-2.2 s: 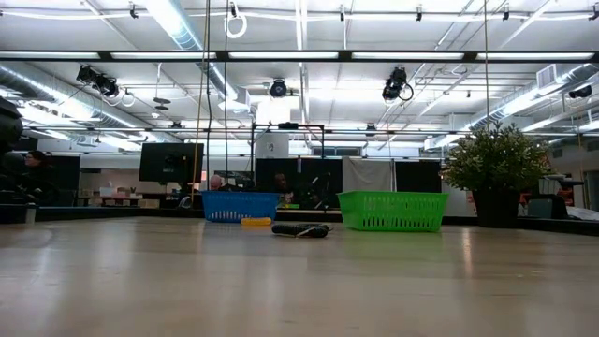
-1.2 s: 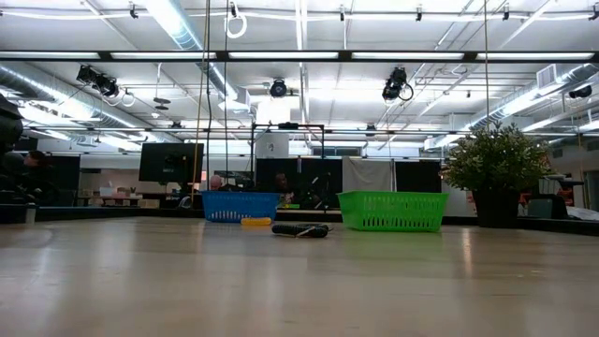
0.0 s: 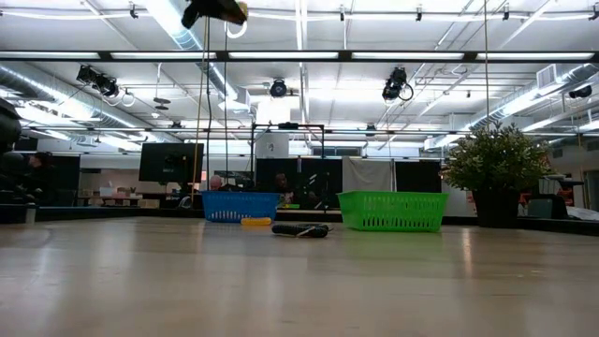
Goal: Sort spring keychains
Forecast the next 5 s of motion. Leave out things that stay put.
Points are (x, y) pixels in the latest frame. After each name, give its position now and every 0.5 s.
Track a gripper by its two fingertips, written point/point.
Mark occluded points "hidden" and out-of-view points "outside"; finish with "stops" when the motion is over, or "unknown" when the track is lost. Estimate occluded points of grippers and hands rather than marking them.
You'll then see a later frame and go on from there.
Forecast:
yellow spring keychain: (241, 11) (238, 69) (246, 124) (241, 165) hidden hidden hidden hidden hidden hidden hidden
robot's left gripper: (243, 22)/(244, 20) (241, 82)/(243, 81) (246, 141)/(248, 141) (240, 186)/(242, 186) (244, 201)/(247, 201) (245, 203)/(255, 202) (245, 162)/(261, 161) (258, 1)/outside outside outside outside
robot's right gripper: outside outside outside outside outside outside outside outside outside outside (299, 6)/(304, 20)

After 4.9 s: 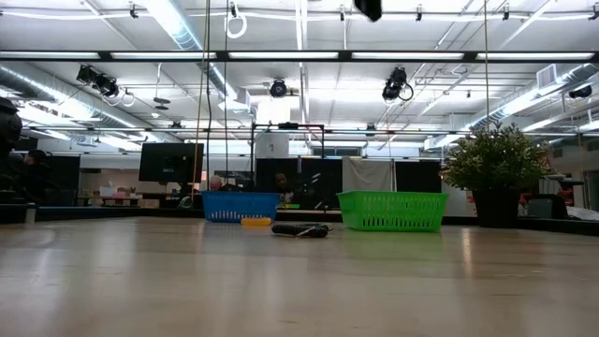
black spring keychain: (299, 230) (299, 230) (299, 230) (299, 230) (311, 229) (311, 230) (311, 129) hidden hidden hidden hidden
robot's right gripper: outside (282, 79)/(293, 102) (284, 175)/(294, 183) (299, 214)/(305, 216) (306, 238)/(313, 238) (307, 237)/(308, 238) (298, 63)/(298, 63) outside outside outside (401, 0)/(401, 1)

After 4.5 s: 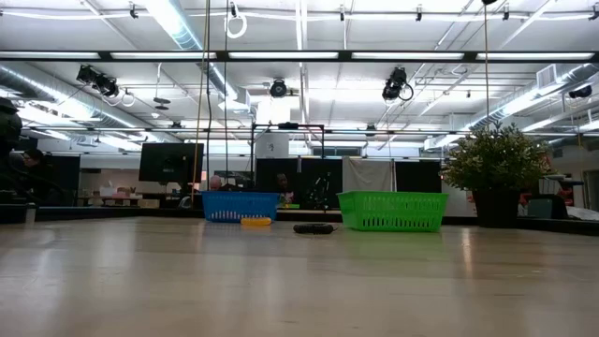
black spring keychain: hidden hidden hidden (403, 133) (402, 161) (401, 189) (400, 210) (399, 221) stops
robot's right gripper: outside (401, 0)/(401, 1) (389, 32)/(389, 32) (401, 120)/(401, 120) (404, 174)/(404, 174) (401, 187)/(401, 187) (400, 203)/(400, 203) (396, 208)/(406, 207) (387, 136)/(400, 143) outside outside

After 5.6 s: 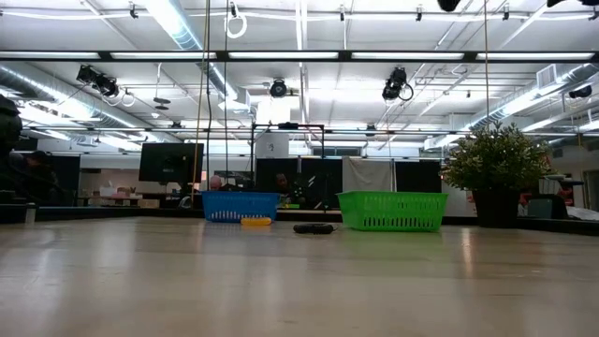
black spring keychain: (314, 228) (314, 228) (314, 228) (314, 228) (314, 228) (314, 228) (316, 226) (322, 181) (314, 37) hidden hidden
robot's right gripper: outside outside (287, 42)/(287, 47) (304, 133)/(304, 143) (313, 183)/(308, 191) (317, 225)/(314, 227) (315, 236)/(314, 235) (319, 189)/(319, 189) (305, 2)/(305, 2) outside outside

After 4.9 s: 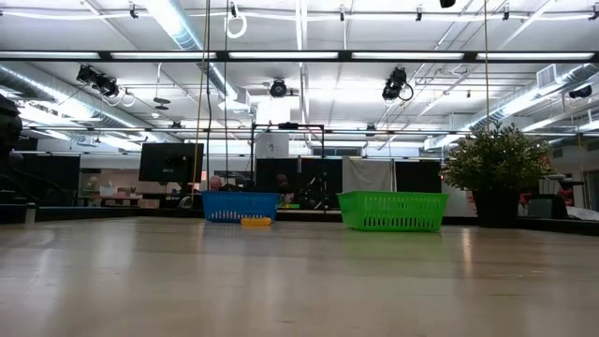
black spring keychain: hidden (394, 56) (391, 146) (389, 168) (390, 204) (391, 222) stops
robot's left gripper: outside outside outside outside outside outside (258, 7)/outside (264, 81)/(269, 79) (258, 132)/(259, 131) (248, 166)/(263, 164) (237, 188)/(258, 188)
robot's right gripper: outside (385, 42)/(385, 42) (380, 136)/(380, 136) (376, 164)/(377, 165) (371, 160)/(383, 169) (376, 99)/(386, 115) (392, 60)/(399, 75) (398, 60)/(405, 75) (398, 60)/(405, 75) stops

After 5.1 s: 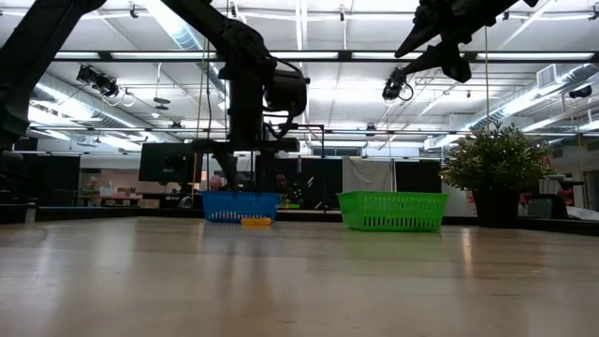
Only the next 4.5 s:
yellow spring keychain: (256, 222) (256, 222) (256, 222) (256, 222) (258, 222) (259, 217) (258, 167) (270, 43) hidden hidden
robot's left gripper: (236, 193)/(257, 193) (236, 205)/(256, 206) (236, 205)/(255, 207) (232, 212)/(252, 214) (235, 224)/(255, 225) (246, 225)/(247, 225) (248, 183)/(249, 183) (268, 20)/(269, 19) outside outside

